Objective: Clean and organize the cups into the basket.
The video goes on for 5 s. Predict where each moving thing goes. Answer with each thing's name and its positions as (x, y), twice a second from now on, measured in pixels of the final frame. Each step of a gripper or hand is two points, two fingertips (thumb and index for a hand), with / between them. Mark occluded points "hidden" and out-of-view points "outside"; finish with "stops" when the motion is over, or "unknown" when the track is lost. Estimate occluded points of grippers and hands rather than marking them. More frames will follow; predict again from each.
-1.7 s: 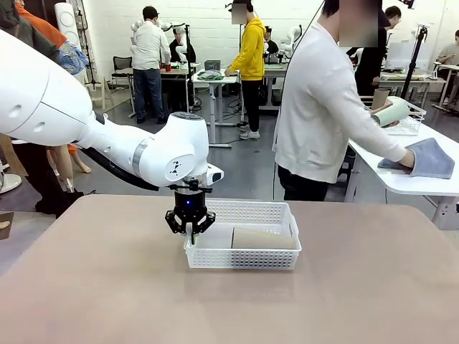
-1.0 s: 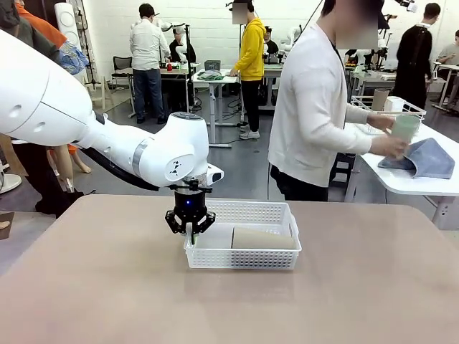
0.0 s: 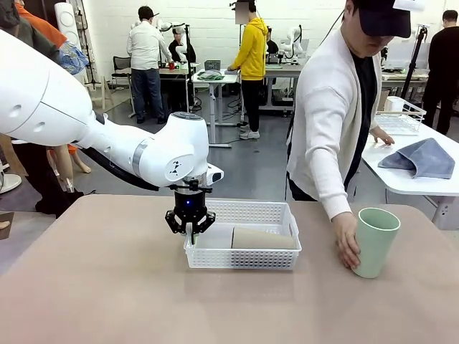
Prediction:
light green cup: (374, 242) (374, 242) (374, 242) (374, 242) (374, 242) (374, 242) (374, 242) (374, 242) (372, 241) (376, 241) (401, 248)
blue cloth: (421, 159) (421, 159) (421, 159) (387, 125) (394, 114) (396, 112) (398, 109) (396, 110) (393, 113) (389, 116) (388, 119)
hand on the left: (358, 232)/(360, 254) (396, 176)/(399, 191) (425, 154)/(432, 164) (410, 98)/(414, 105) (380, 118)/(385, 120) (388, 112)/(394, 115) (397, 107)/(402, 110) (399, 106)/(405, 109) (396, 107)/(402, 111) (393, 108)/(400, 112) (392, 111)/(398, 115)
hand on the right: (377, 141)/(392, 144) (382, 144)/(395, 145) (393, 144)/(407, 145) (393, 90)/(402, 87) (409, 95)/(419, 92) outside outside outside outside (386, 97)/(391, 100) (384, 101)/(389, 103)
robot's right gripper: outside outside (454, 238)/outside (440, 255)/(456, 285) (418, 257)/(430, 284) (400, 253)/(410, 276) (384, 251)/(393, 274) (370, 245)/(377, 267) (358, 245)/(364, 266) (352, 255)/(354, 259) (370, 256)/(376, 271)

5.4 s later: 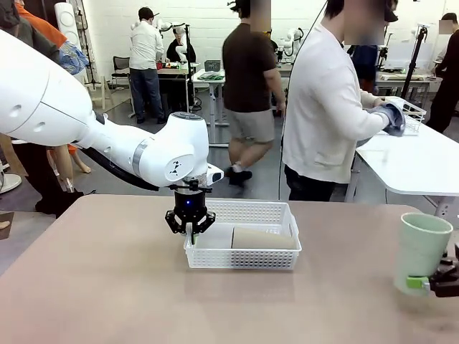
light green cup: (421, 253) (415, 190) (409, 157) (400, 157) (359, 165) (298, 179) (276, 198) (268, 205) (265, 206) (261, 207) (259, 212)
blue cloth: (387, 121) (385, 130) (381, 133) (382, 131) (385, 130) (387, 133) (386, 133) (384, 133) (381, 131) (378, 127) hidden
hand on the left: (391, 113)/(397, 117) (390, 118)/(396, 122) (387, 121)/(394, 125) (387, 119)/(394, 124) outside outside (392, 122)/(399, 126) outside outside outside outside
robot's right gripper: (398, 265)/(405, 282) (392, 198)/(399, 213) (382, 174)/(389, 189) (384, 174)/(390, 188) (337, 173)/(342, 185) (303, 200)/(307, 208) (285, 215)/(289, 224) (277, 216)/(280, 227) (278, 219)/(281, 230) (274, 216)/(275, 229) (274, 220)/(274, 232)

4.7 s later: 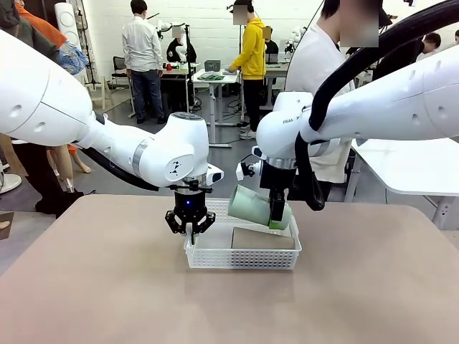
light green cup: (259, 208) (260, 215) (259, 222) stops
brown cup: hidden hidden hidden hidden hidden hidden hidden hidden (404, 101) (392, 117) (387, 161)
blue cloth: (373, 122) hidden (374, 125) (384, 125) (394, 124) (401, 122) (399, 117) (397, 112) (396, 147) (403, 162) (403, 162)
hand on the left: outside outside outside outside outside (394, 114)/(405, 115) (391, 111)/(402, 112) (389, 108)/(399, 108) (412, 139)/(417, 145) (396, 128)/(398, 135) (382, 165)/(387, 174)
hand on the right: outside outside outside outside outside (403, 97)/(416, 102) outside outside (399, 91)/(405, 108) (387, 107)/(396, 121) (385, 124)/(394, 128)
robot's right gripper: (273, 216)/(273, 229) (274, 222)/(273, 235) (273, 220)/(272, 235) (294, 194)/(293, 209) (376, 168)/(375, 184) (411, 209)/(421, 228) (415, 213)/(427, 234) stops

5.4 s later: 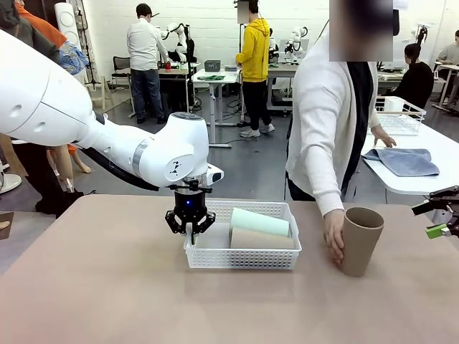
brown cup: (361, 242) (361, 243) (361, 244) (361, 244) (361, 244) (360, 245) (359, 245) (359, 246) (357, 244) (358, 234) (361, 219)
blue cloth: (403, 162) (403, 162) (399, 152) (392, 136) (385, 120) (393, 136) (400, 152) (402, 151) (402, 155) stops
hand on the left: (344, 231)/(344, 251) (351, 208)/(347, 225) (371, 174)/(368, 188) (399, 132)/(401, 144) (427, 91)/(433, 100) (410, 122)/(416, 131) (393, 153)/(399, 161) (402, 148)/(405, 155) (427, 154)/(431, 161) (424, 154)/(428, 160) (402, 145)/(406, 148)
hand on the right: (375, 144)/(392, 146) (375, 145)/(387, 147) (377, 130)/(387, 130) (382, 105)/(391, 103) (387, 80)/(394, 75) outside outside (373, 120)/(379, 116) outside outside (371, 143)/(376, 145)
robot's right gripper: (414, 213)/(426, 233) (414, 213)/(426, 233) (409, 241)/(421, 260) (392, 240)/(402, 261) (378, 234)/(387, 258) (367, 238)/(378, 262) (358, 241)/(370, 265) (353, 243)/(364, 266) (344, 241)/(355, 264) (341, 249)/(344, 254) (350, 223)/(356, 238)

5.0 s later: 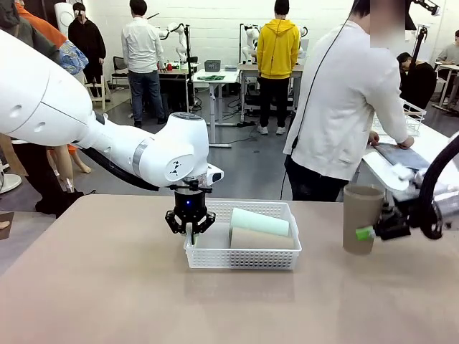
brown cup: (361, 219) (368, 179) (371, 163) (371, 163) (338, 174) (304, 185) (271, 196) (273, 208) (270, 215) (264, 219) (264, 219)
beige cup: (262, 244) (262, 244) (262, 244) (262, 244) (262, 244) (262, 244) (262, 244) (261, 244) (256, 244) (252, 244) (251, 244)
hand on the left: (402, 145)/(406, 148) (417, 137)/(423, 141) outside outside outside outside (416, 174)/(431, 182) stops
hand on the right: (371, 143)/(376, 145) outside outside outside outside outside (377, 142)/(385, 141) stops
robot's right gripper: (350, 223)/(356, 238) (359, 169)/(361, 176) (360, 169)/(362, 176) (360, 169)/(362, 176) (326, 169)/(329, 178) (292, 189)/(296, 198) (272, 203)/(278, 213) (274, 216)/(281, 226) (272, 221)/(278, 230) (270, 216)/(277, 227) (275, 199)/(281, 210)

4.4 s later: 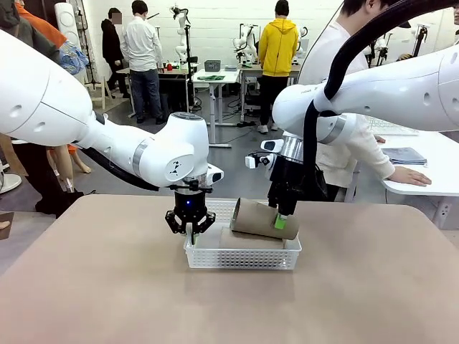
robot's right gripper: (271, 218)/(278, 228) (272, 207)/(279, 217) (307, 160)/(314, 169) (374, 156)/(387, 170) (390, 163)/(403, 177) (391, 162)/(403, 177) (391, 162)/(403, 177) (391, 162)/(403, 177) (422, 179)/(426, 181) outside outside

